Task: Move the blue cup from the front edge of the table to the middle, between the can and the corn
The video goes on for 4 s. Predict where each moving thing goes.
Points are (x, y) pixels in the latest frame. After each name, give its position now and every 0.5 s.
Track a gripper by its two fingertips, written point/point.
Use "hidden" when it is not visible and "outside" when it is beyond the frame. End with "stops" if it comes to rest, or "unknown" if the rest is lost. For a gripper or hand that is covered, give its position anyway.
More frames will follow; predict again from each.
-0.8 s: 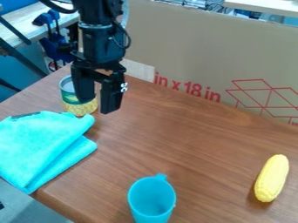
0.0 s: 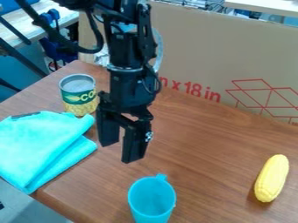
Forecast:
blue plastic cup: (152, 202) (152, 202) (151, 202) (151, 201) (169, 183) (193, 157) (210, 134) stops
black robot gripper: (109, 143)/(132, 160) (118, 166)/(141, 187) (122, 184)/(145, 205) (126, 194)/(144, 205) (147, 178)/(160, 183) (174, 155)/(183, 156) (191, 133)/(202, 134) (189, 129)/(205, 134) (186, 126)/(208, 134)

